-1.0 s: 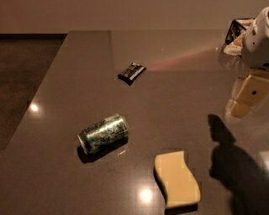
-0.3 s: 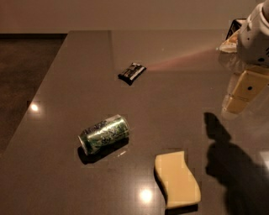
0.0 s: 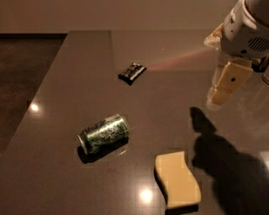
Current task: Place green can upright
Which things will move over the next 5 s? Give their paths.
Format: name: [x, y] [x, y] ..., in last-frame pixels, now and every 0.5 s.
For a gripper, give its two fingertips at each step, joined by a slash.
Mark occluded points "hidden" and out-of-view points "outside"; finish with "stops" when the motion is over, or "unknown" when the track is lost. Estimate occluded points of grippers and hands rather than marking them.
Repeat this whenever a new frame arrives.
green can: [104, 134] [104, 134] [104, 134] [104, 134] [104, 134] [104, 134] [105, 133] [105, 131] [111, 121] [117, 97] [124, 82]
robot gripper: [213, 107]/[205, 43] [181, 112]/[168, 46] [150, 125]/[129, 58] [136, 139]/[115, 80] [121, 152]/[102, 102] [111, 160]/[94, 118] [108, 155]/[96, 121] [106, 151]/[97, 124] [109, 136]/[106, 113] [112, 109]/[110, 87] [115, 89]/[116, 70]

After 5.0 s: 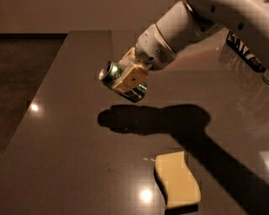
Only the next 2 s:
green can: [124, 82] [132, 78] [140, 78] [147, 80] [153, 83]
robot gripper: [115, 89]/[116, 70] [122, 83]/[128, 66] [130, 80]/[138, 66] [137, 81]/[147, 67] [144, 83]/[154, 72]

